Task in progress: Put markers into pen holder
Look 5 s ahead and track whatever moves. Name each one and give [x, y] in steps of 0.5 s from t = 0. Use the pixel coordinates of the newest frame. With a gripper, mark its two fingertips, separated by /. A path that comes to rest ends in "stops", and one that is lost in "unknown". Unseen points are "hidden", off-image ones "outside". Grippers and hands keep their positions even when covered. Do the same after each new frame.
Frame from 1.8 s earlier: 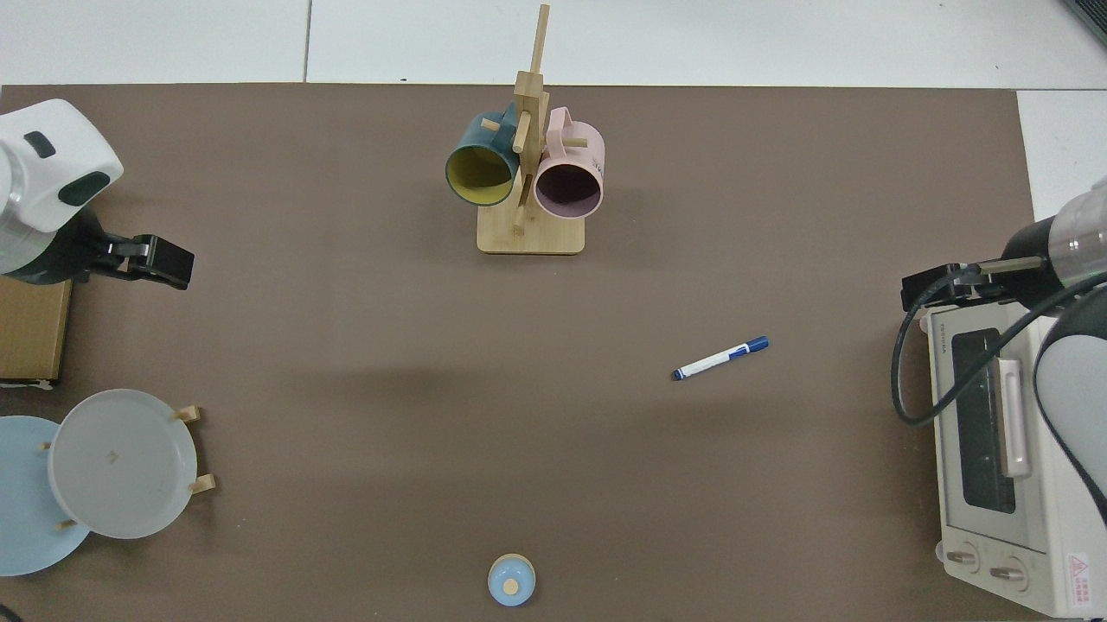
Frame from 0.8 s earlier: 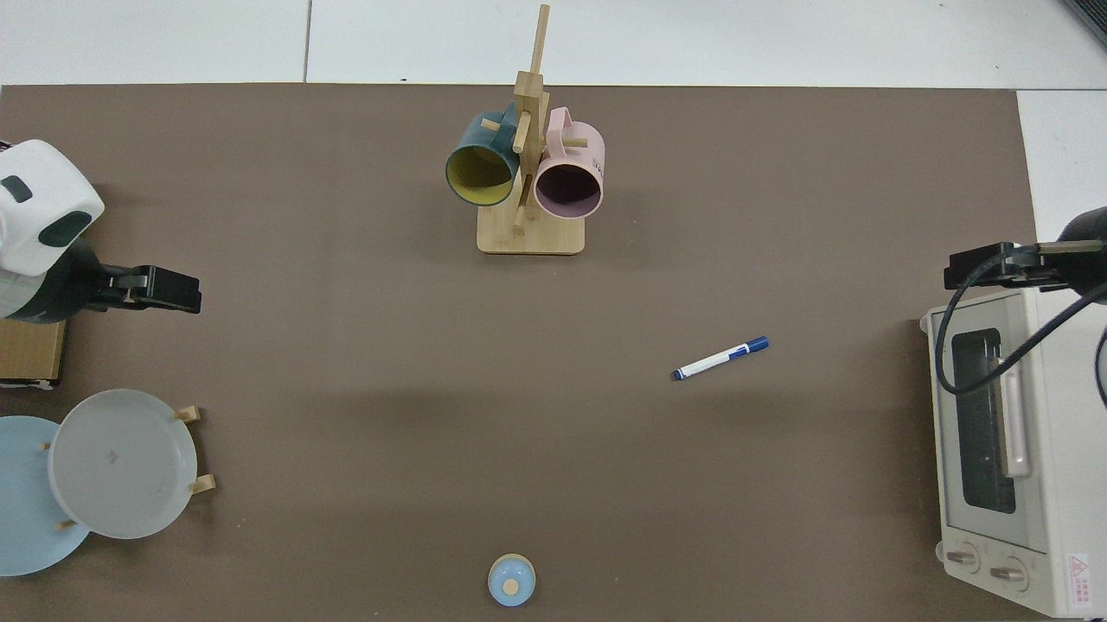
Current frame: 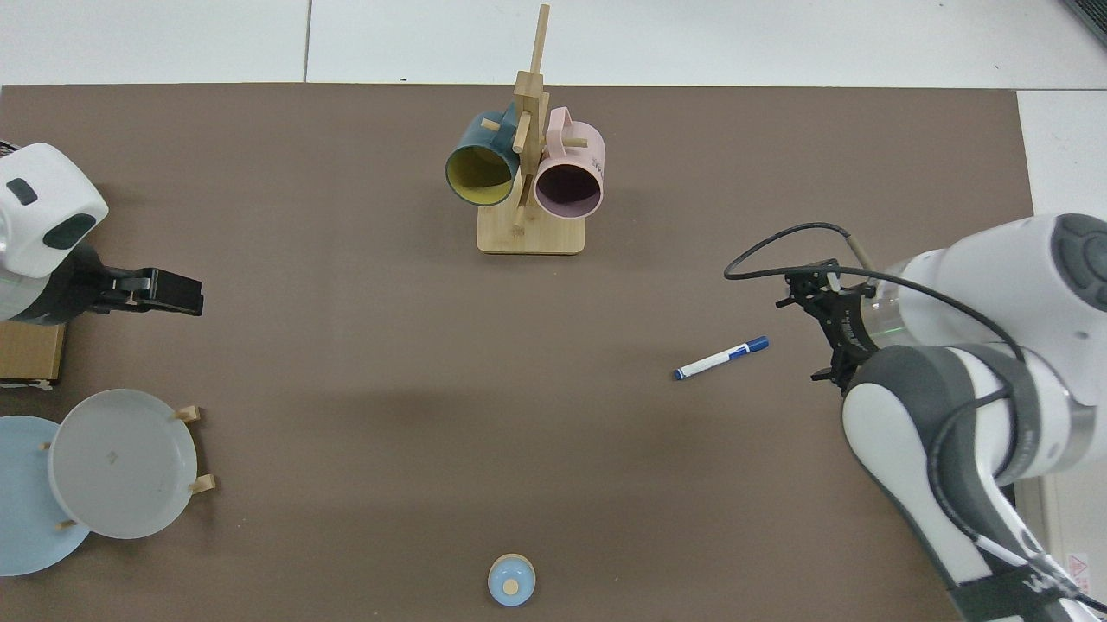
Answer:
white marker with blue cap: [720, 358] [720, 358] [720, 358] [720, 358] [720, 358] [724, 349] [720, 333] [699, 321] [594, 320] [502, 318] [453, 320]
robot's left gripper: [196, 307]/[110, 307] [197, 308]/[111, 308] [199, 311]/[114, 311] [200, 314]/[115, 314] [201, 316]/[115, 316] [201, 317]/[116, 317] [197, 330]/[117, 311] [208, 349]/[150, 291] [241, 344]/[216, 256] [325, 362]/[325, 268] [397, 366]/[402, 270]
robot's right gripper: [821, 373]/[787, 307] [779, 362]/[754, 303] [765, 369]/[741, 313] [765, 375]/[740, 320] [757, 369]/[742, 334] [751, 350]/[746, 340] [751, 317]/[745, 305] [733, 318]/[728, 303] [630, 329]/[629, 312] [547, 333]/[548, 316] [496, 337]/[498, 320]

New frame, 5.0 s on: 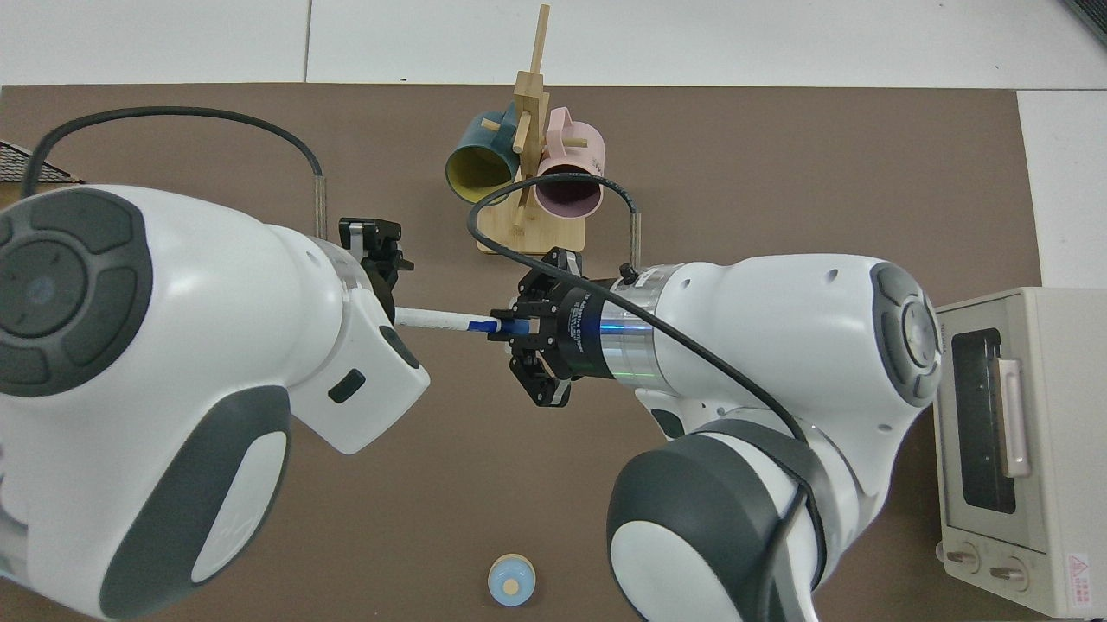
white marker with blue cap: [451, 320] [440, 323] [428, 328] [245, 307] [54, 293] hidden hidden hidden hidden hidden hidden
robot's left gripper: [399, 366]/[403, 271] [431, 351]/[434, 311] [422, 337]/[423, 320] [243, 302]/[240, 286] [22, 312]/[16, 296] outside outside outside outside outside outside
robot's right gripper: [496, 337]/[497, 321] [486, 339]/[488, 323] [493, 351]/[498, 304] [730, 358]/[687, 282] [891, 293]/[803, 292] [964, 278]/[874, 283] [969, 281]/[878, 279] [1010, 282]/[920, 273] [1005, 277]/[915, 268] [1001, 274]/[912, 265] [1012, 274]/[923, 263]

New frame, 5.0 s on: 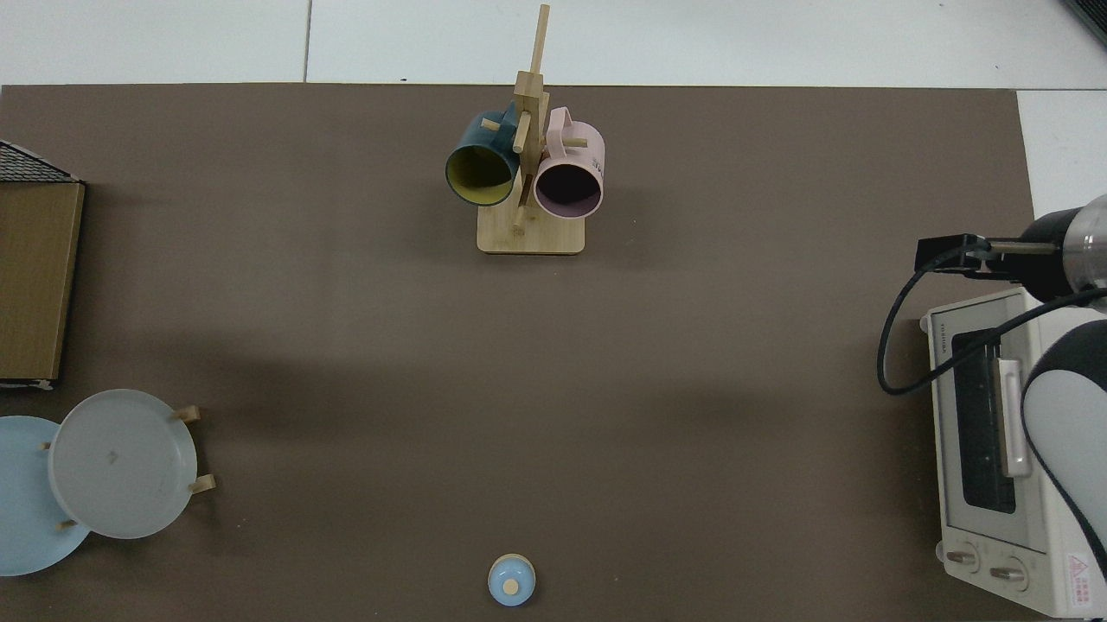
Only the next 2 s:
robot's left gripper: outside [89, 307]/[22, 262] [213, 294]/[133, 277] [152, 329]/[64, 319] [135, 314]/[45, 307]
robot's right gripper: [1012, 274]/[922, 263] [981, 321]/[895, 310] [981, 337]/[894, 326] [986, 331]/[899, 332] [994, 331]/[908, 330]

